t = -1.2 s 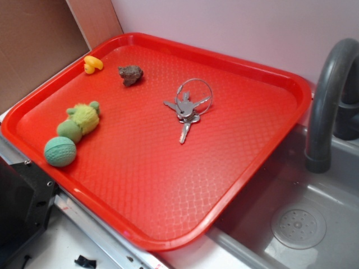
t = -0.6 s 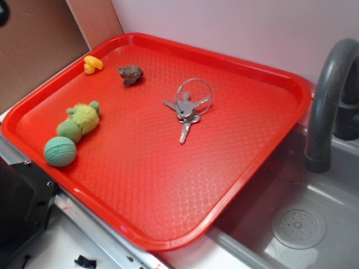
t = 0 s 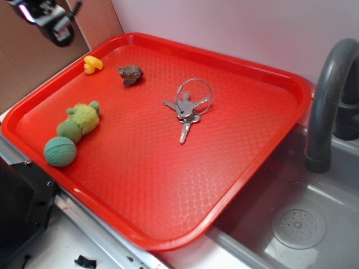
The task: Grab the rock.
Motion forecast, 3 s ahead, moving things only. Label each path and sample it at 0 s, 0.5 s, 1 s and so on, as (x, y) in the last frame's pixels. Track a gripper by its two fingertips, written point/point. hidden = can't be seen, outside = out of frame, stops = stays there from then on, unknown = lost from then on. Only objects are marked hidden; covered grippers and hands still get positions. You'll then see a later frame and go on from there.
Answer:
robot's right gripper: (39, 18)/(64, 33) (86, 31)/(103, 54) (116, 58)/(127, 81) (127, 67)/(137, 89) (129, 70)/(137, 86) (111, 75)/(123, 88) (69, 34)/(90, 46)

